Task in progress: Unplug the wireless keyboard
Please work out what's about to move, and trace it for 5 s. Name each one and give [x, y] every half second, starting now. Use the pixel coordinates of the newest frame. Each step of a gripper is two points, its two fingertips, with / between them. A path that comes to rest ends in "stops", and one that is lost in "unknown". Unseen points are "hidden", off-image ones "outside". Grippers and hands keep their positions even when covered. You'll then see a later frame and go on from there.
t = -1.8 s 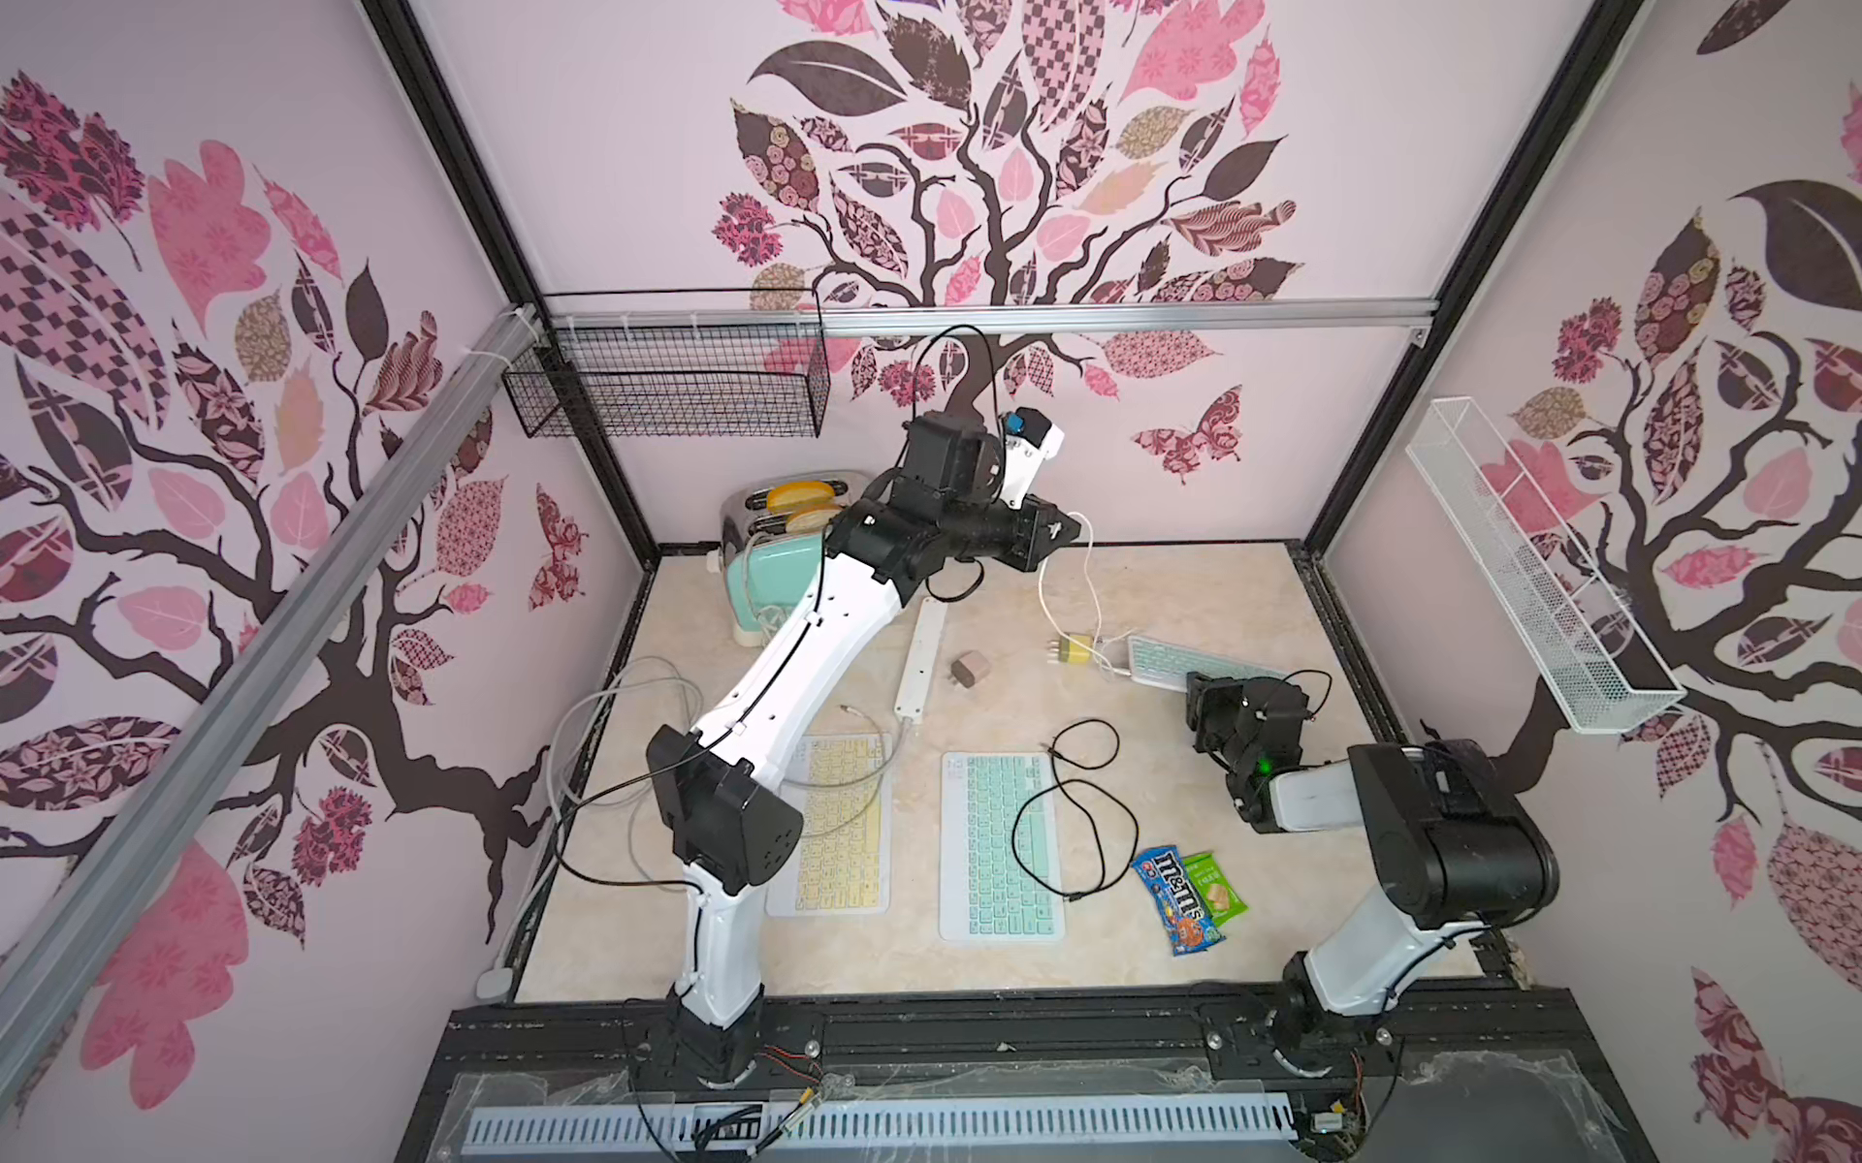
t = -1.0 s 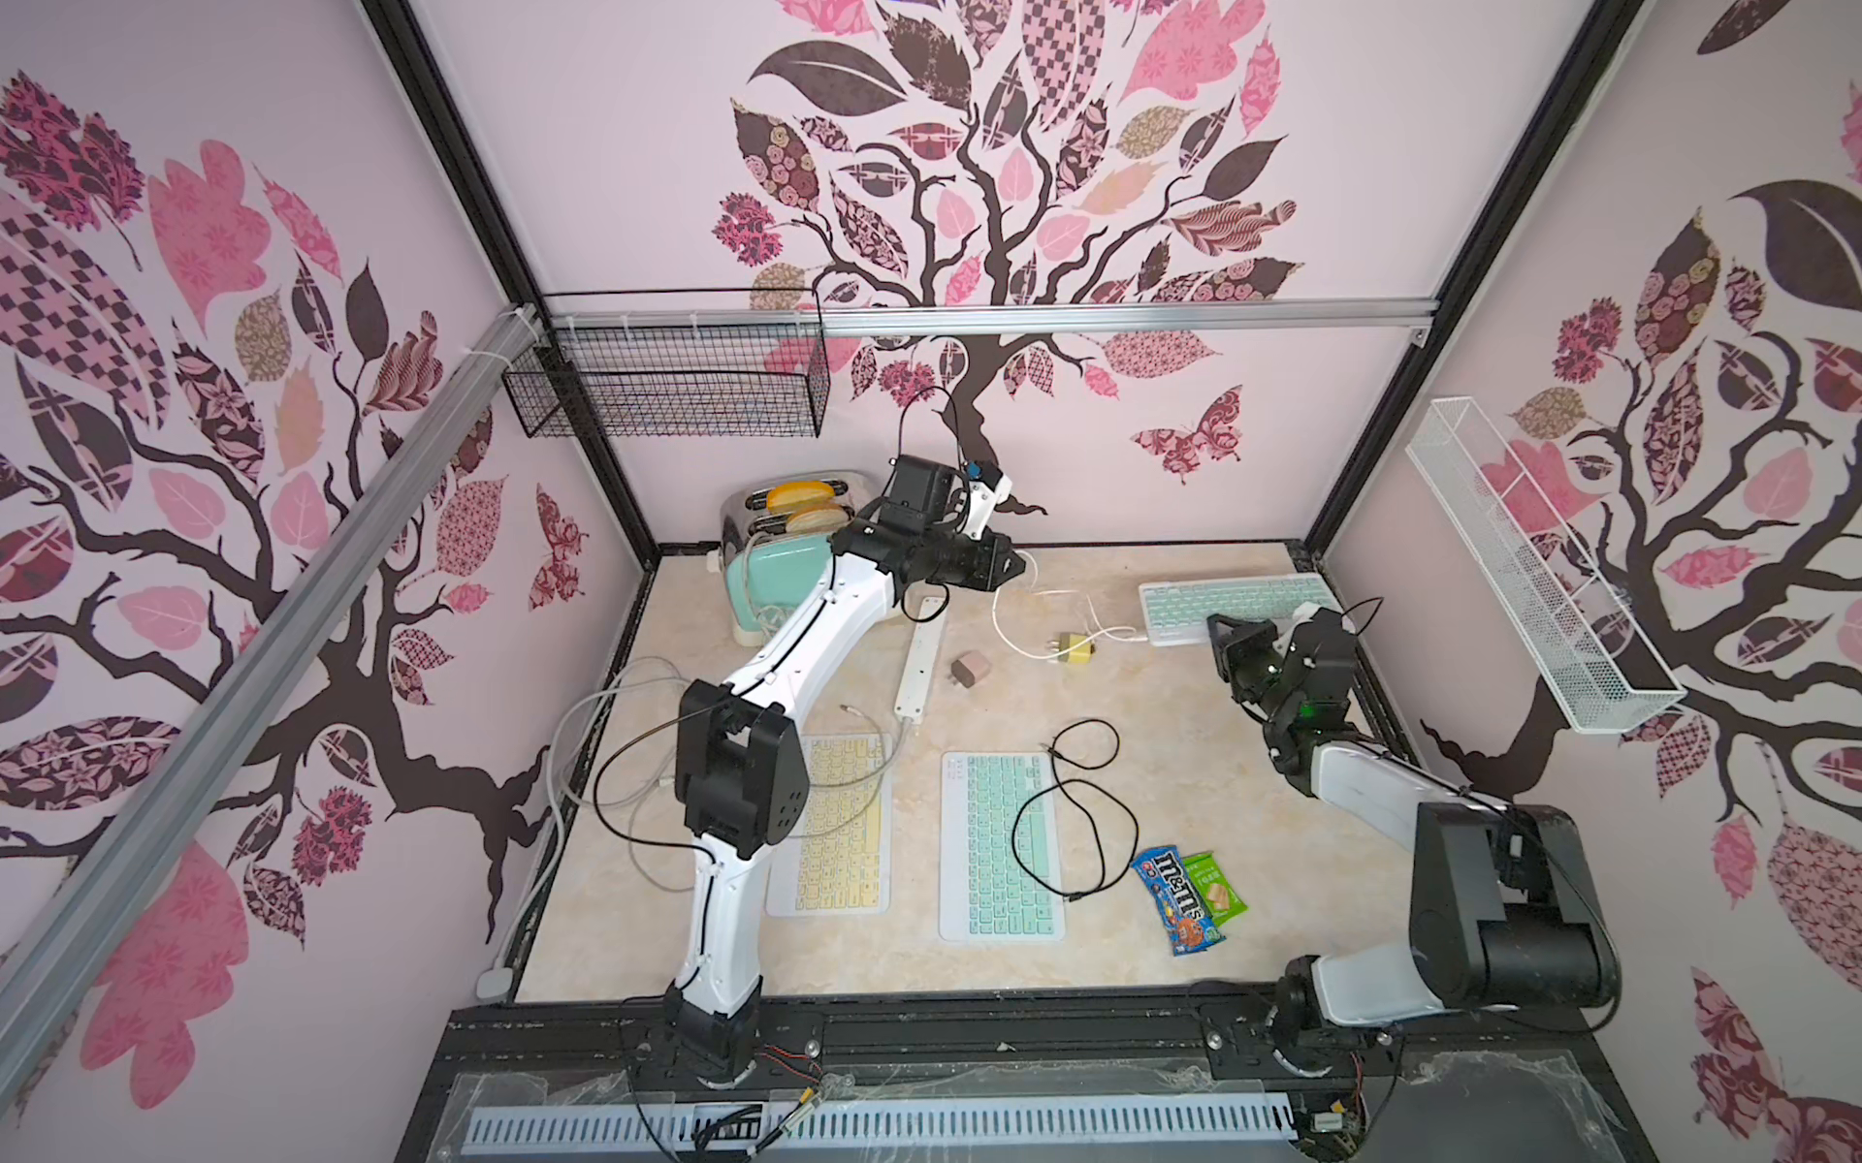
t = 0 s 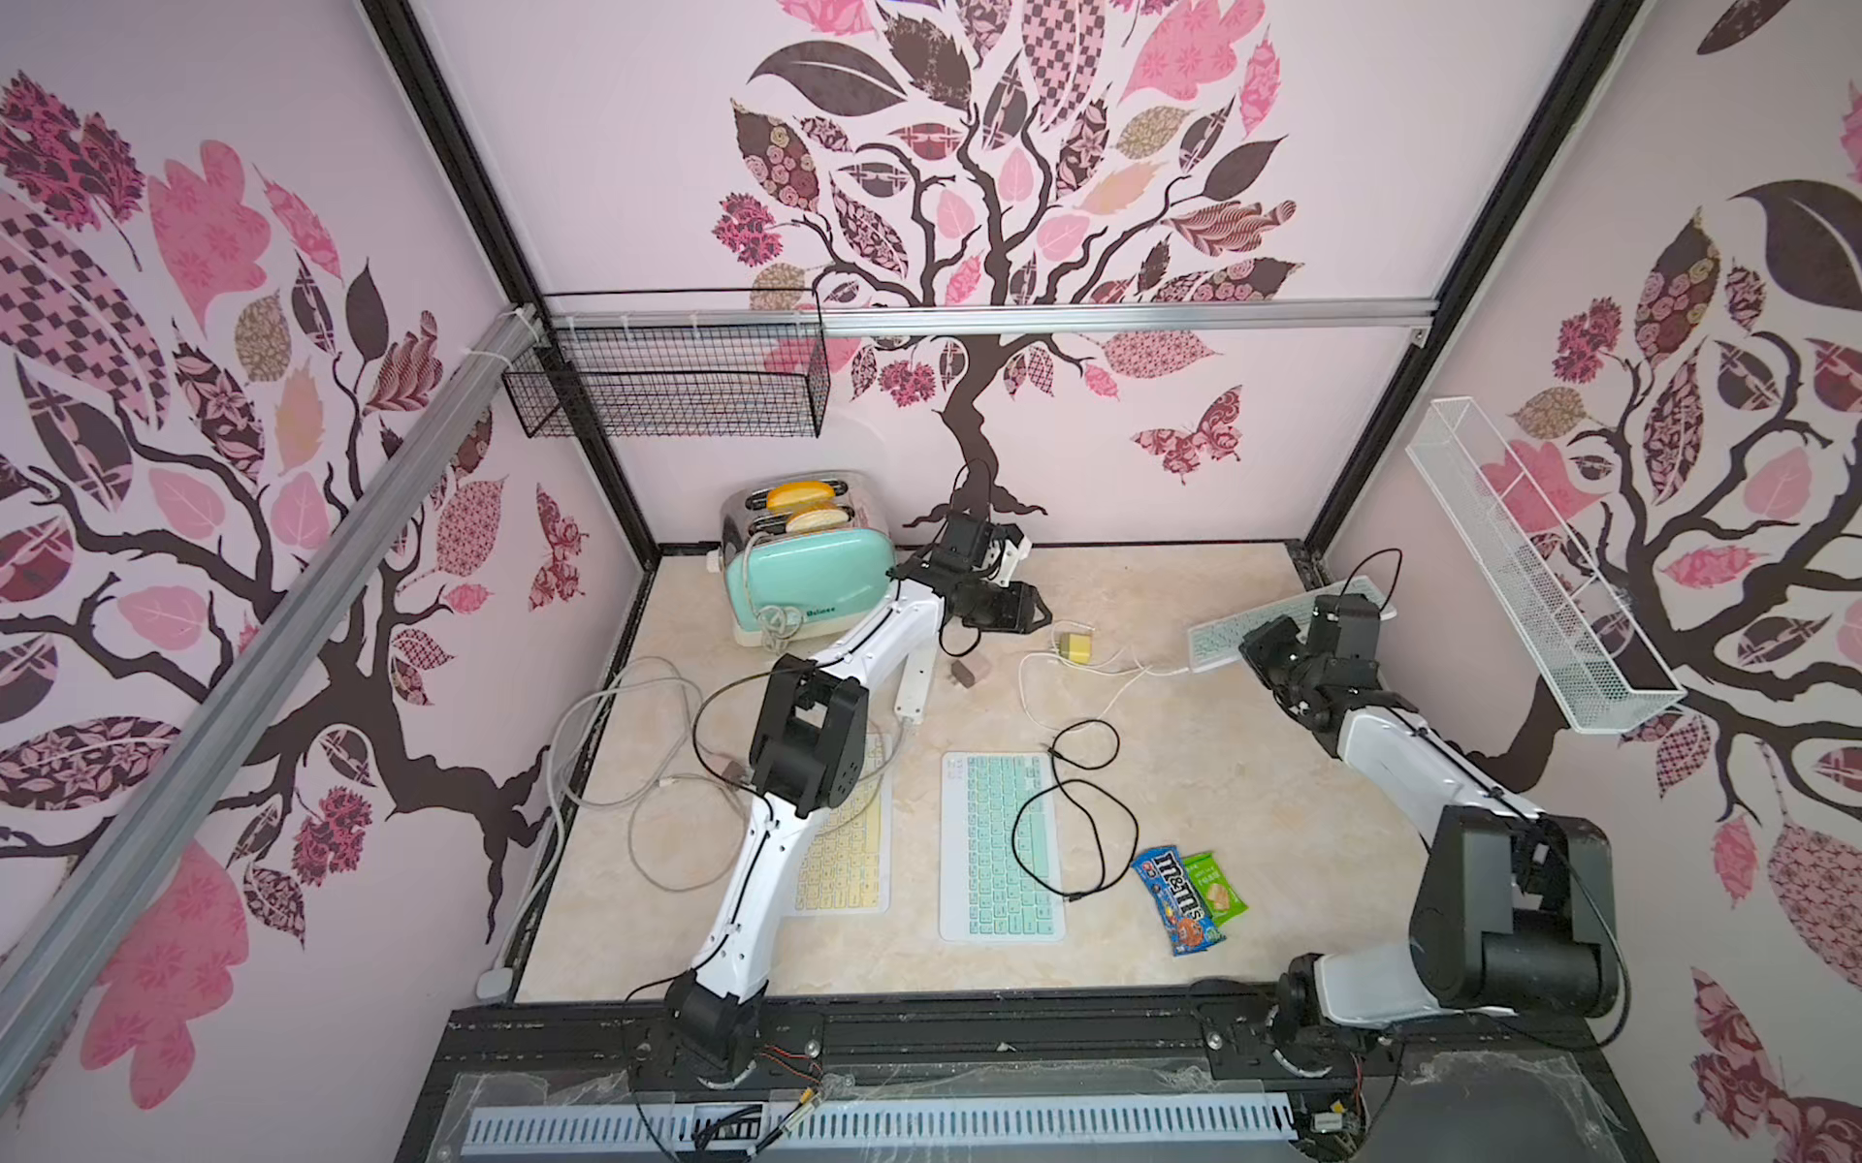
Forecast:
mint green wireless keyboard: [1289, 622] [1254, 573] [1239, 555] [1225, 547] [1222, 542] [1216, 544] [1219, 562] stops
robot's left gripper: [1023, 616]/[1046, 616] [1104, 616]/[1123, 619] [1106, 607]/[1123, 598] [1132, 607]/[1147, 598] [1109, 626]/[1122, 606] [1112, 607]/[1115, 589] [1115, 607]/[1117, 582] [1113, 611]/[1114, 588] [1110, 614]/[1111, 597] stops
robot's right gripper: [1249, 634]/[1254, 640] [1222, 589]/[1225, 594] [1217, 572]/[1217, 578] [1205, 566]/[1205, 571] [1192, 564]/[1192, 569] [1194, 562]/[1194, 567] [1196, 577]/[1196, 583] stops

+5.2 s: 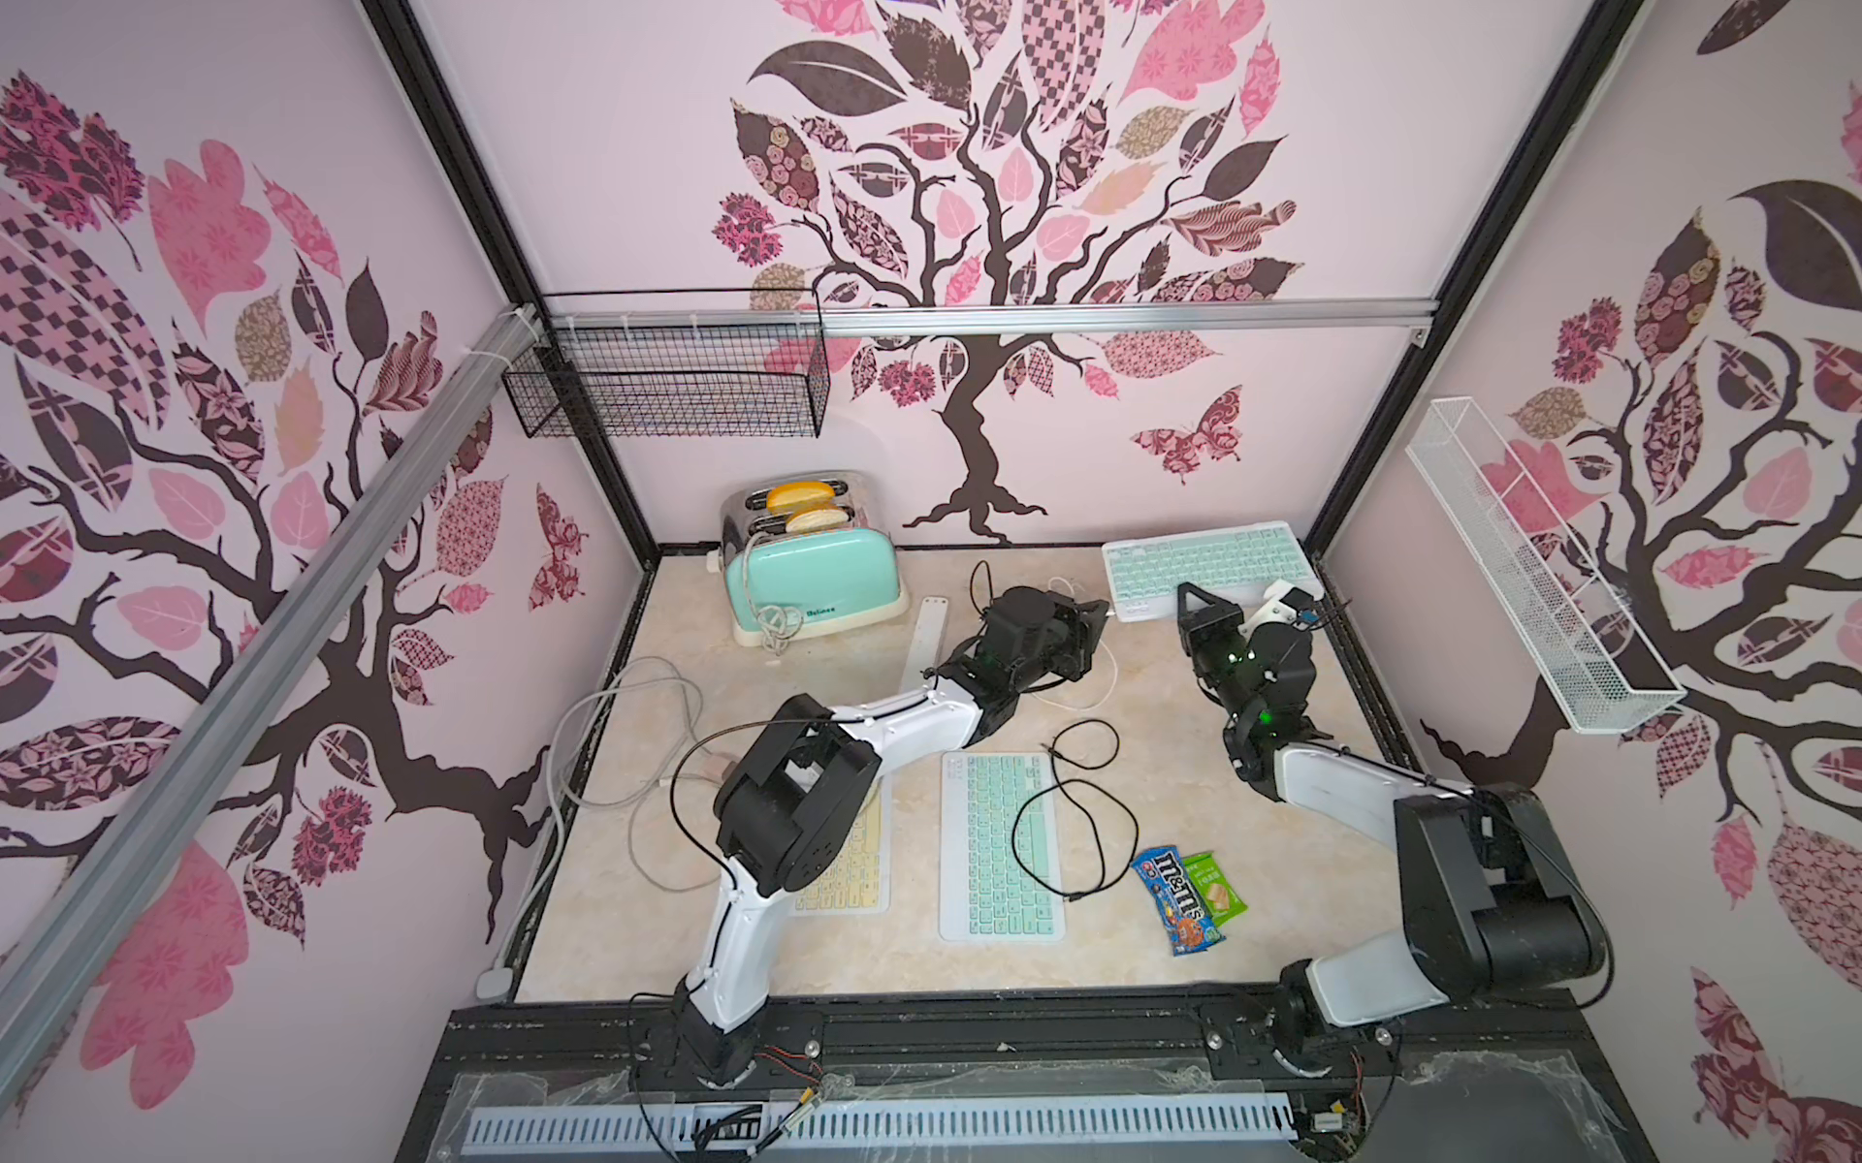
mint green wireless keyboard: [1210, 570] [1201, 570] [1263, 565] [1284, 591] [1246, 641] [1209, 691] stops
white charging cable: [1082, 657] [1082, 657] [1061, 662] [1047, 661] [1047, 654] [1047, 647] [1043, 641] [1038, 636] [1037, 634] [1056, 635] [1082, 637]
robot's left gripper: [1102, 608]/[1102, 605] [1099, 621]/[1099, 618] [1044, 591]/[1043, 588] [1073, 552]/[1073, 548] [1102, 566]/[1103, 563] [1065, 636]/[1088, 610] [1046, 639]/[1074, 616] [932, 639]/[966, 627] [841, 697]/[877, 685] [825, 713]/[862, 699] [811, 713]/[849, 700]
robot's right gripper: [1188, 585]/[1189, 590] [1190, 585]/[1190, 588] [1270, 578]/[1270, 582] [1252, 612]/[1252, 616] [1215, 687]/[1216, 692] [1194, 715]/[1214, 758] [1135, 694]/[1163, 728] [1030, 661]/[1060, 674] [1013, 653]/[1041, 664] [1070, 638]/[1096, 651] [1097, 625]/[1138, 639]

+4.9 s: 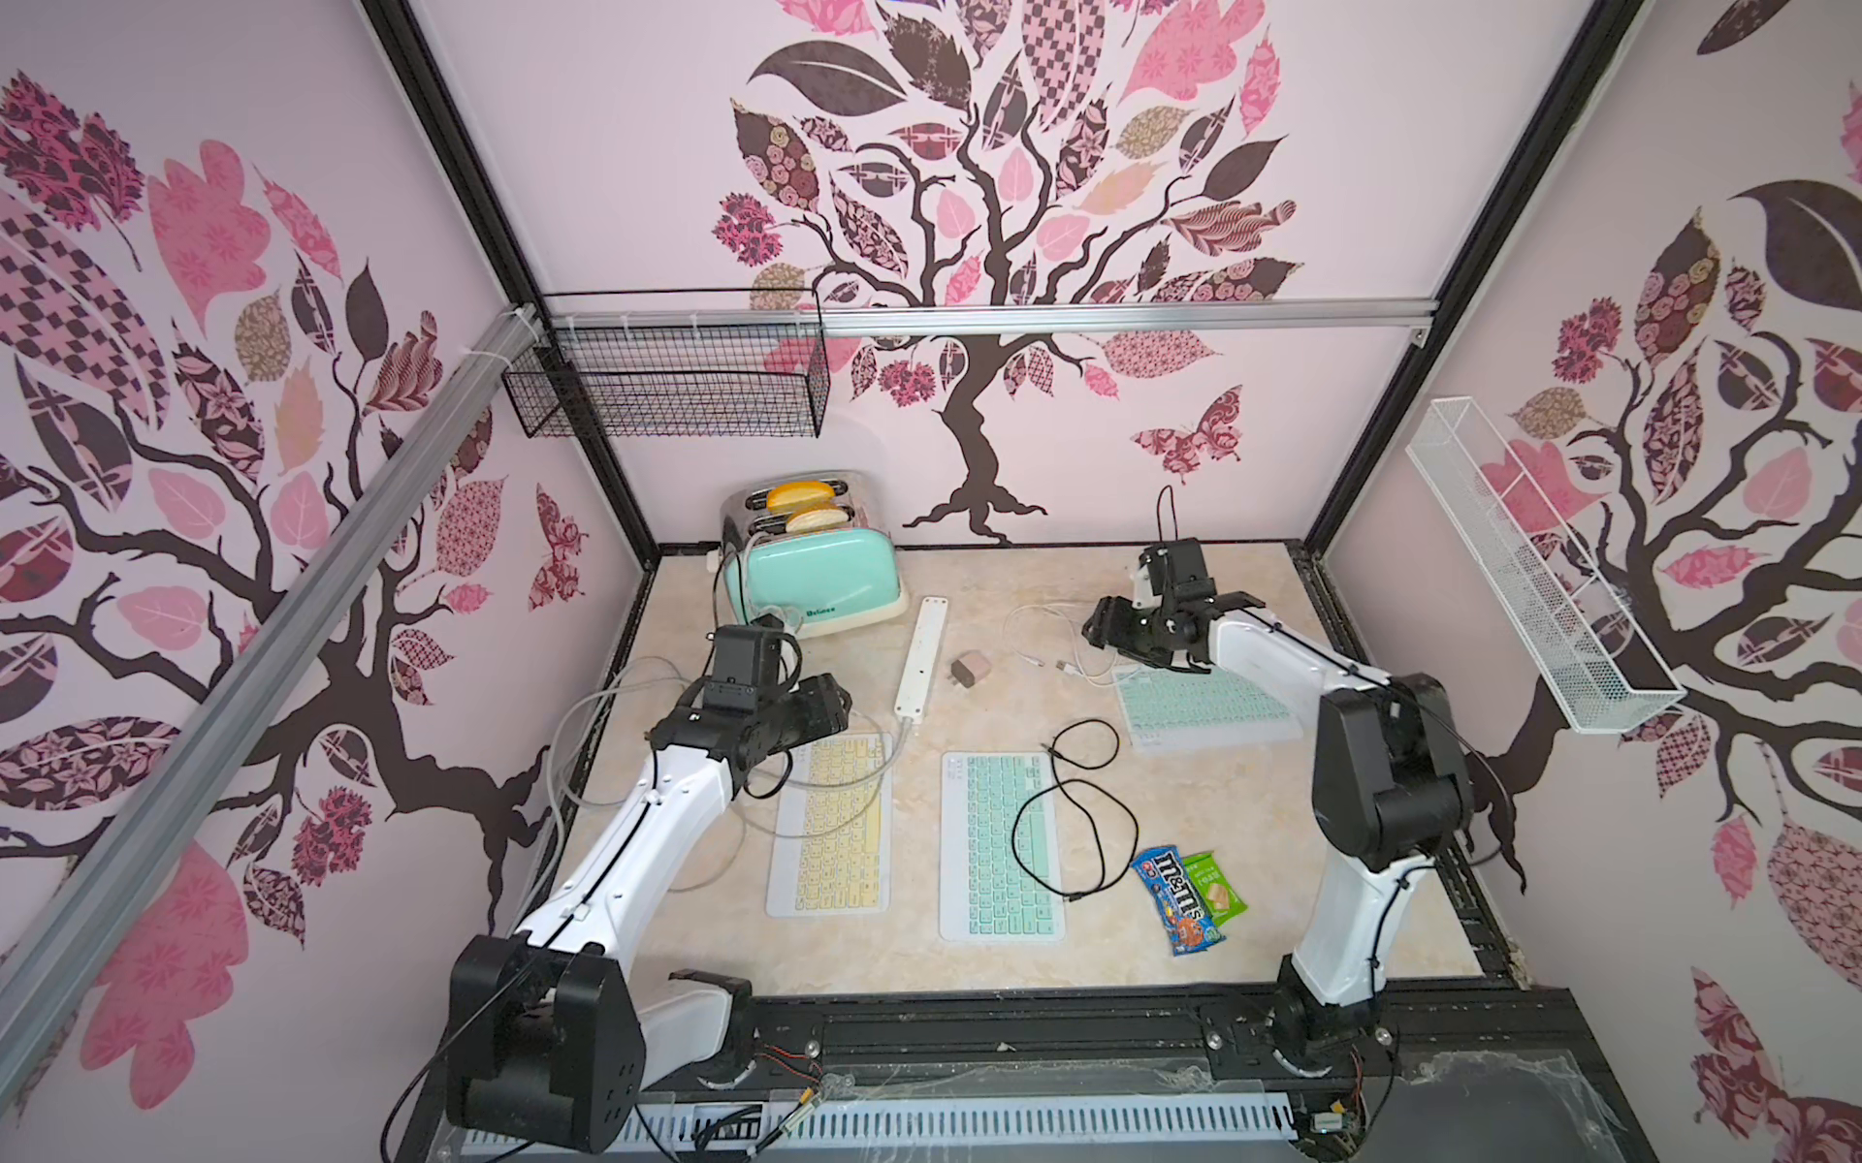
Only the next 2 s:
robot's left gripper: [812, 713]/[850, 701] [810, 704]/[850, 692] [793, 716]/[836, 702] [720, 684]/[795, 671] [706, 717]/[776, 709]
robot's right gripper: [1085, 630]/[1122, 644] [1178, 674]/[1252, 684] [1202, 692]/[1273, 703] stops

